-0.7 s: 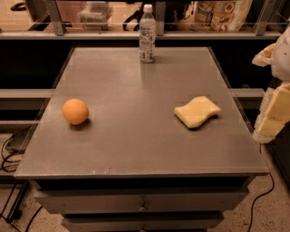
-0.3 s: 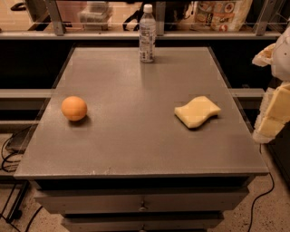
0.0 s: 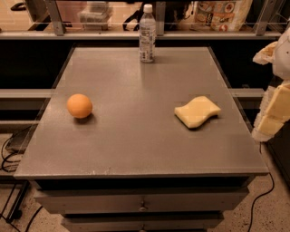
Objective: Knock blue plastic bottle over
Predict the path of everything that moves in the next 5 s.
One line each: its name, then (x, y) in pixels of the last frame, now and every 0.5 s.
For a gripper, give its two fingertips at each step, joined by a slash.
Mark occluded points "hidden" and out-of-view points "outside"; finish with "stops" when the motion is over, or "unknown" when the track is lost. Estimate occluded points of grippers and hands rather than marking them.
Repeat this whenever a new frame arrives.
orange: (79, 106) (76, 109) stops
robot gripper: (257, 136)/(255, 60) (248, 128)/(255, 56) (237, 118)/(251, 50) (224, 106)/(246, 43) (208, 98)/(233, 41) (182, 87)/(211, 38) (169, 80)/(199, 36) (161, 75)/(192, 35) (154, 69)/(186, 33) (143, 65)/(175, 32) (140, 60)/(171, 30)

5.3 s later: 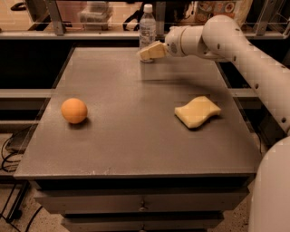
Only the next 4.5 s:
clear plastic bottle: (147, 36) (147, 36) (147, 36) (147, 35) (149, 33) (157, 37) (164, 41) (163, 53) (157, 70) (150, 82)
robot gripper: (139, 55)/(169, 29) (135, 51)/(163, 27) (130, 48)/(156, 26) (129, 45)/(148, 28) (139, 38)/(147, 30) (147, 43)/(155, 34) (155, 49)/(162, 37) (154, 61)/(160, 48) (149, 77)/(154, 63) (145, 84)/(150, 62)

